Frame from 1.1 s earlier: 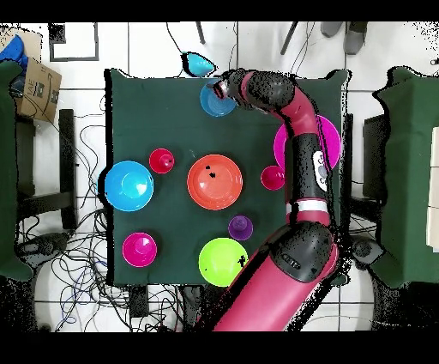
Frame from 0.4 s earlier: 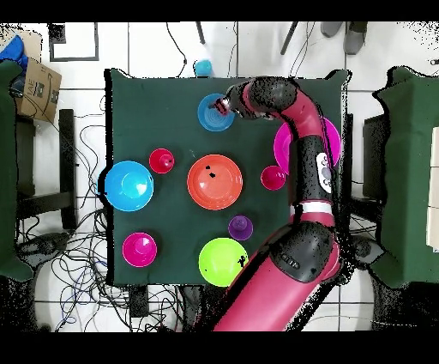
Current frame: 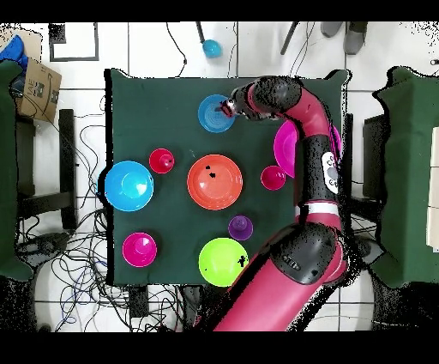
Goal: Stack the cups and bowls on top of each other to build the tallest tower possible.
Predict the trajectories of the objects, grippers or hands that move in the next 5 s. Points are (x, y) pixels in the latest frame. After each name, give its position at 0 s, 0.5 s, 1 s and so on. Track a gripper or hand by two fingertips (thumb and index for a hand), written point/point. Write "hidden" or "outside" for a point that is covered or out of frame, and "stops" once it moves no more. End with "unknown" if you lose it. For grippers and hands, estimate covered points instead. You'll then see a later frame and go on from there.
small light blue cup: (211, 48) (213, 47) (213, 47) (213, 47) (213, 47) (213, 47) (213, 47) (222, 42) hidden hidden hidden
small blue bowl: (216, 113) (216, 113) (220, 111) (225, 112) (230, 112) (228, 124) stops
human hand: outside outside outside outside outside outside (244, 43)/(239, 39) (233, 40)/(233, 35) outside outside outside
gripper: (216, 108)/(224, 101) (227, 111)/(235, 104) (233, 116)/(241, 109) (236, 118)/(244, 112) (236, 124)/(244, 117) (237, 139)/(244, 132) (245, 147)/(253, 140) (246, 148)/(254, 141) (251, 150)/(258, 142) (272, 128)/(281, 118) (300, 120)/(312, 110)

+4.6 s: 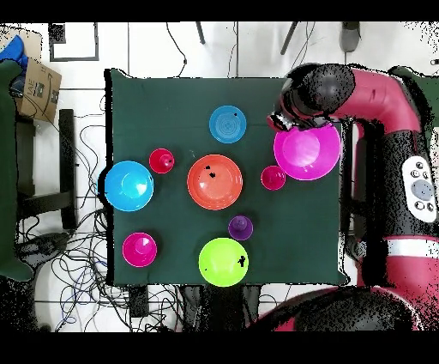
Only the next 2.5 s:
gripper: (276, 125)/(286, 114) (304, 120)/(317, 110) (318, 119)/(333, 109) (320, 126)/(335, 116) (317, 127)/(332, 117) (305, 134)/(319, 125)

